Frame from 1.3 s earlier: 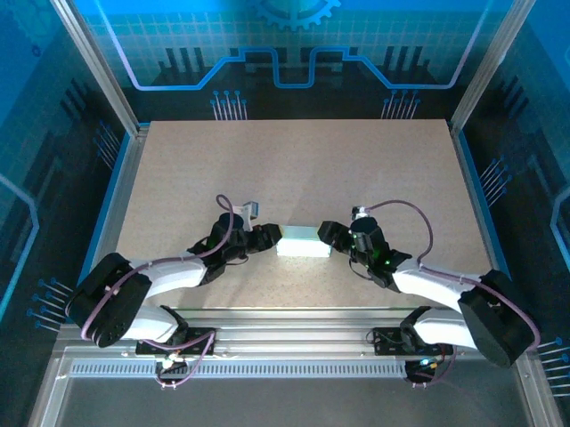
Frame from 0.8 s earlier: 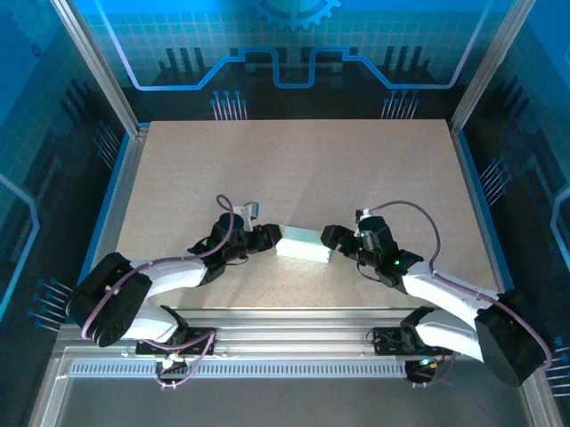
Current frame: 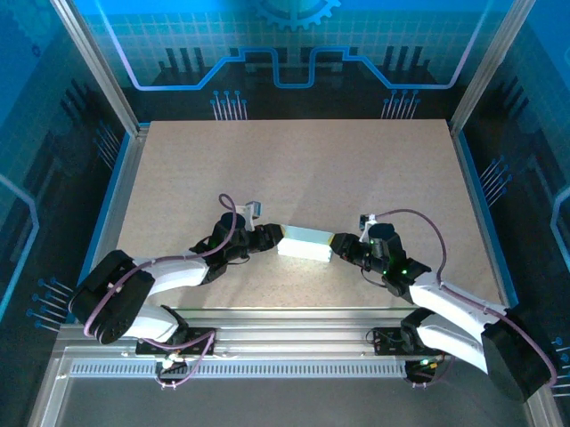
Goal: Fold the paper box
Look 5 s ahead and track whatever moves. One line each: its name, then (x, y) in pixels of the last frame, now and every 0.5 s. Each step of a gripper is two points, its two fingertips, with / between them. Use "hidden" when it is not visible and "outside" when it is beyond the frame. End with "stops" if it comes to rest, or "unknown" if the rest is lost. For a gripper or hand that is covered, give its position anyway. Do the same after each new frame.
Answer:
light blue paper box: (305, 243) (306, 242) (306, 241) (306, 241) (304, 241) (304, 242) (304, 242) (311, 231) (322, 205) (323, 192) (327, 192)
robot's left gripper: (276, 233)/(282, 232) (277, 232)/(283, 231) (277, 232)/(283, 231) (278, 228)/(281, 228) (278, 228)/(282, 227) (278, 227)/(282, 227) (277, 228)/(282, 228) (262, 234)/(284, 234) (247, 226)/(270, 225) (242, 224)/(266, 223) (213, 199)/(243, 201)
robot's right gripper: (331, 240)/(335, 242) (330, 237)/(338, 241) (318, 224)/(337, 227) (314, 226)/(329, 229) (309, 223)/(332, 214) (309, 250)/(322, 227) (313, 249)/(318, 237) (317, 245)/(322, 234) (331, 199)/(338, 188) (328, 199)/(338, 181) (339, 189)/(369, 173)

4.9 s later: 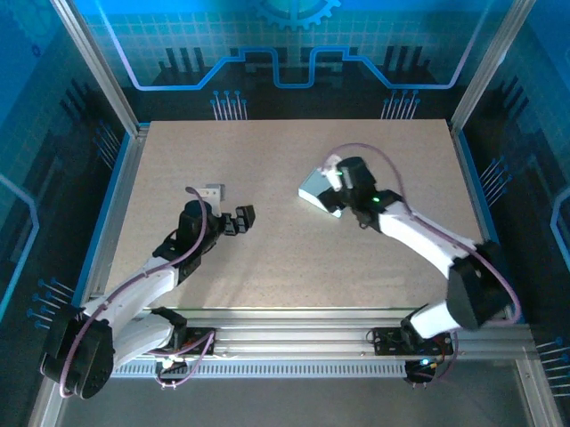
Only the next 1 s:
robot's left gripper: (220, 205)/(249, 206) (192, 204)/(222, 207) (186, 198)/(215, 198)
robot's right gripper: (327, 192)/(354, 172) (372, 211)/(403, 206) (369, 205)/(398, 201)

